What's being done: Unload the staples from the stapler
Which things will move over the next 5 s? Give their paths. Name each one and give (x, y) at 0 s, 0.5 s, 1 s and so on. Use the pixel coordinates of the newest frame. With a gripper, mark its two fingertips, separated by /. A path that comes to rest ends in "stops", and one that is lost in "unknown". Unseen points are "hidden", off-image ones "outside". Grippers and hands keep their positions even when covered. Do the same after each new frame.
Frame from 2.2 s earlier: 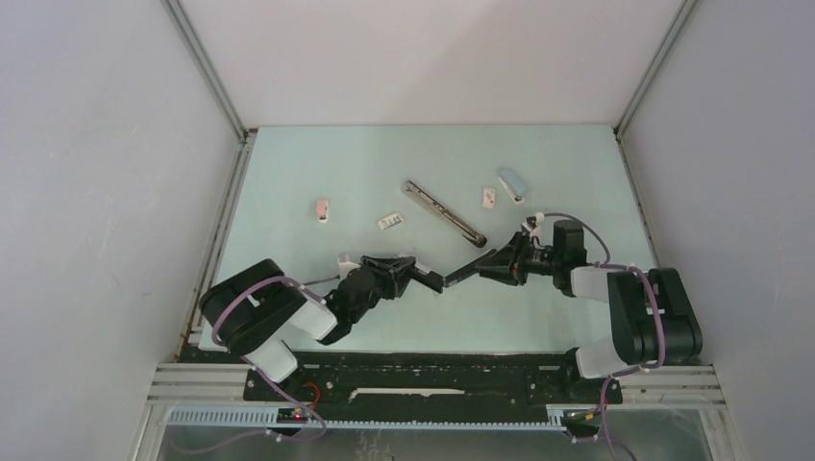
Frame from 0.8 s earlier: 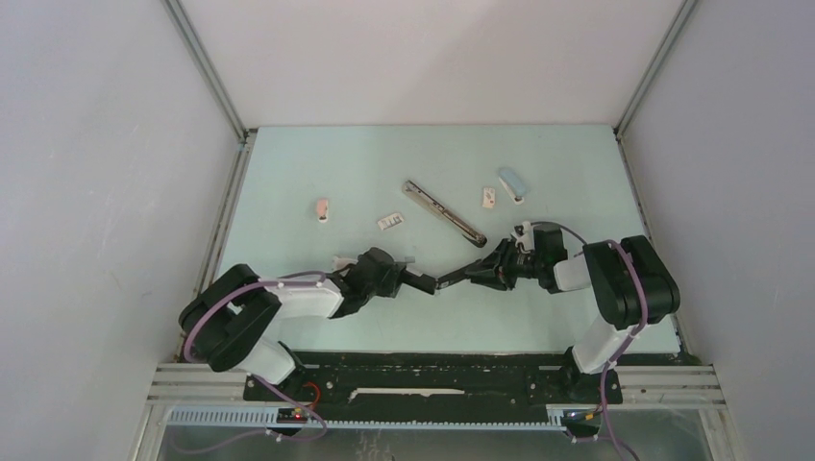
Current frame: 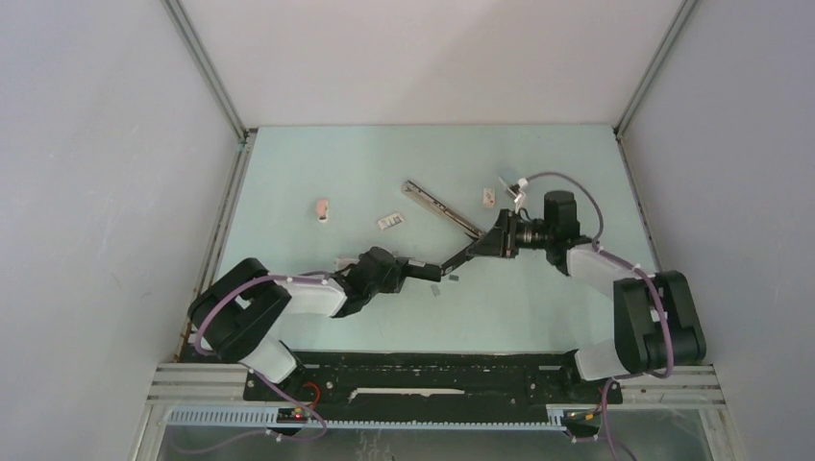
black stapler: (441, 264) (429, 270) (436, 262) (440, 255) (428, 247) (424, 237) (425, 236) (427, 234) (435, 231) (442, 236) (447, 249)
robot's left gripper: (404, 272)/(404, 259) (393, 278)/(394, 266) (401, 264)/(404, 253) (404, 244)/(411, 235) (385, 243)/(389, 238) (379, 230)/(382, 226) (377, 228)/(380, 225) (386, 226)/(389, 222) (397, 224)/(400, 220) (405, 223)/(408, 219) (443, 231)/(446, 231)
robot's right gripper: (466, 251)/(470, 252) (472, 268)/(474, 258) (484, 262)/(486, 252) (494, 260)/(495, 250) (494, 244)/(495, 234) (483, 256)/(481, 247) (474, 254)/(474, 246) (466, 241)/(470, 239) (461, 226)/(463, 225) (461, 225)/(461, 224) (443, 241)/(444, 237)

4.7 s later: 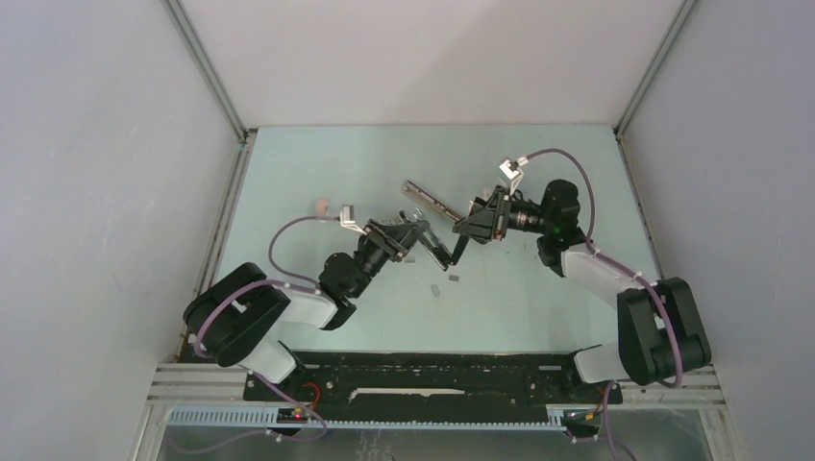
black stapler: (444, 239) (450, 257) (450, 259) (450, 260) (473, 245) (497, 230) (538, 221) (558, 211) stops
robot's left gripper: (424, 224)/(427, 221) (445, 240)/(448, 239) (445, 242)/(449, 241) (442, 236)/(445, 235) (406, 233)/(411, 234) (365, 229)/(373, 233) (346, 233)/(360, 237) (346, 238)/(361, 241) stops
robot's right gripper: (453, 227)/(454, 224) (442, 251)/(443, 248) (442, 252)/(443, 251) (444, 251)/(444, 250) (458, 239)/(457, 239) (509, 218)/(510, 220) (553, 210)/(557, 213) (562, 201)/(571, 201) (552, 204)/(566, 199) (557, 185)/(584, 176) (559, 172)/(591, 156)

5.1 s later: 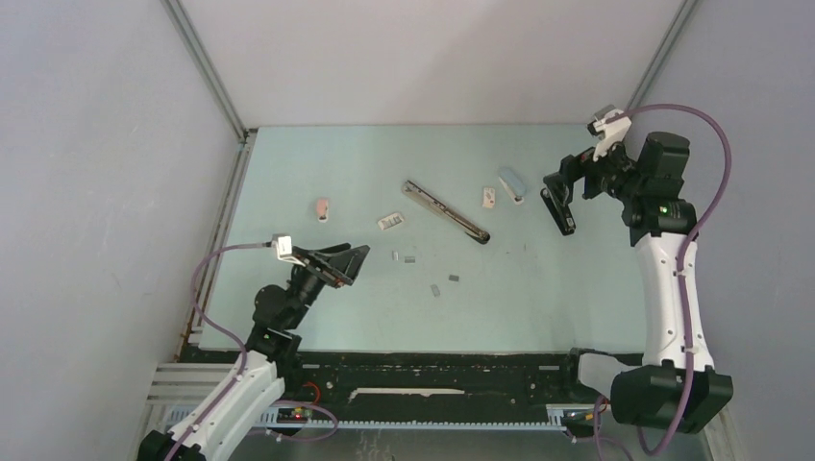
robot's left gripper: (349, 244)/(366, 245) (355, 251)/(372, 251) (360, 255)/(378, 253) (359, 253)/(381, 250) (361, 249)/(388, 248) (356, 247)/(384, 244) (358, 244)/(388, 241) (364, 234)/(394, 233) (370, 232)/(396, 232) (362, 219)/(388, 218) (361, 206)/(386, 204)
robot's right gripper: (546, 178)/(578, 158) (501, 224)/(514, 204) (490, 234)/(500, 211) (488, 238)/(496, 214) stops

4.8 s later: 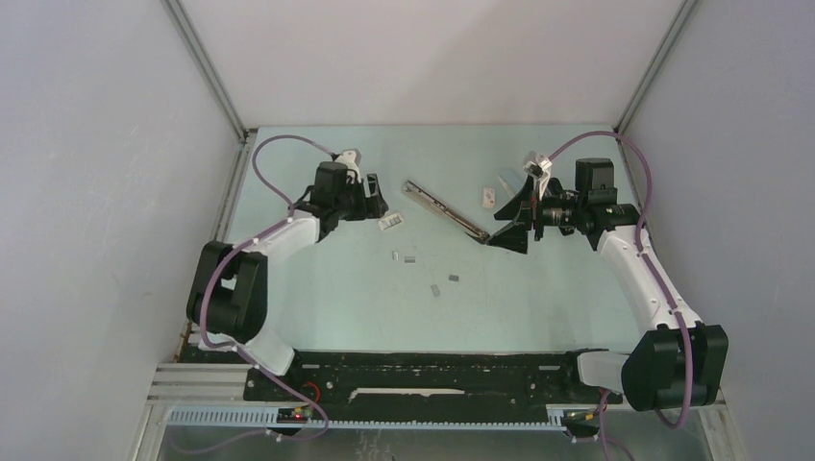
robot's left gripper: (361, 209)/(386, 207) (364, 203)/(385, 200) (364, 204)/(384, 200) (367, 203)/(385, 199) (368, 205)/(385, 200) (367, 207)/(385, 203) (369, 201)/(386, 197) (376, 206)/(384, 204) (383, 211)/(388, 210) (389, 218)/(392, 217) (391, 221)/(394, 220)

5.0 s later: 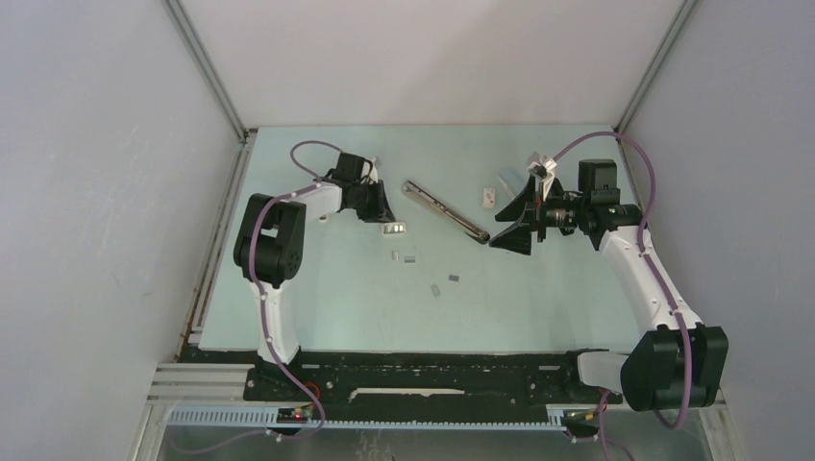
robot's left gripper: (391, 221)/(395, 220) (391, 222)/(395, 221) (392, 223)/(396, 222) (393, 223)/(397, 222) (393, 230)/(397, 229) (384, 224)/(391, 222) (360, 227)/(374, 228) (331, 237)/(360, 235) (342, 246)/(367, 244) (335, 252)/(360, 250) (332, 253)/(357, 250)
robot's right gripper: (490, 240)/(496, 217) (490, 241)/(496, 217) (490, 241)/(496, 217) (490, 241)/(496, 217) (490, 241)/(496, 217) (490, 241)/(496, 218) (490, 243)/(495, 219) (490, 244)/(495, 220) (471, 273)/(469, 239) (446, 276)/(437, 243) (437, 267)/(430, 236)

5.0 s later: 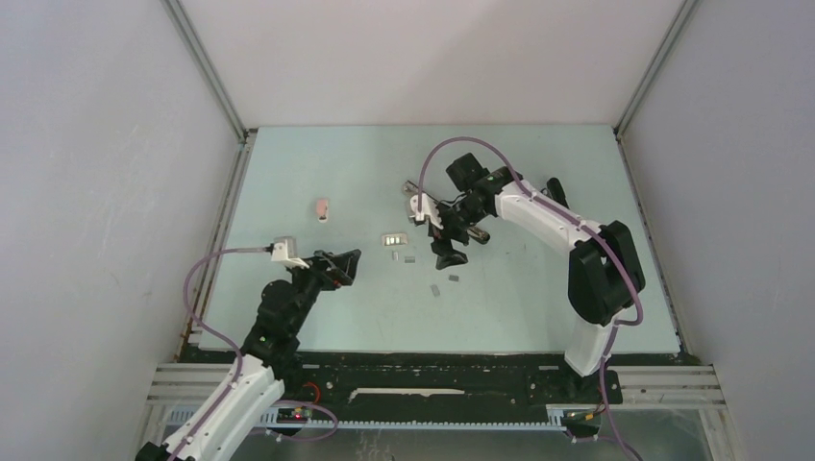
grey staple strip: (410, 259) (410, 259) (410, 259) hidden hidden hidden (410, 264) (419, 261) (427, 260) (433, 253) (433, 251)
robot's left gripper: (332, 253)/(357, 250) (325, 252)/(350, 247) (323, 253)/(348, 247) (319, 254)/(344, 248) (320, 257)/(345, 251) (319, 257)/(344, 251) (331, 255)/(354, 253) (350, 242)/(365, 249) (370, 242)/(381, 249) (383, 243)/(393, 250) (390, 241)/(400, 248)
robot's right gripper: (437, 267)/(429, 237) (431, 262)/(426, 233) (419, 267)/(415, 244) (414, 269)/(411, 250) (412, 266)/(411, 252) (412, 264)/(412, 259) (414, 262)/(414, 260) (423, 260)/(423, 258) (431, 261)/(431, 260) (437, 254)/(437, 253) (437, 252)/(437, 252)

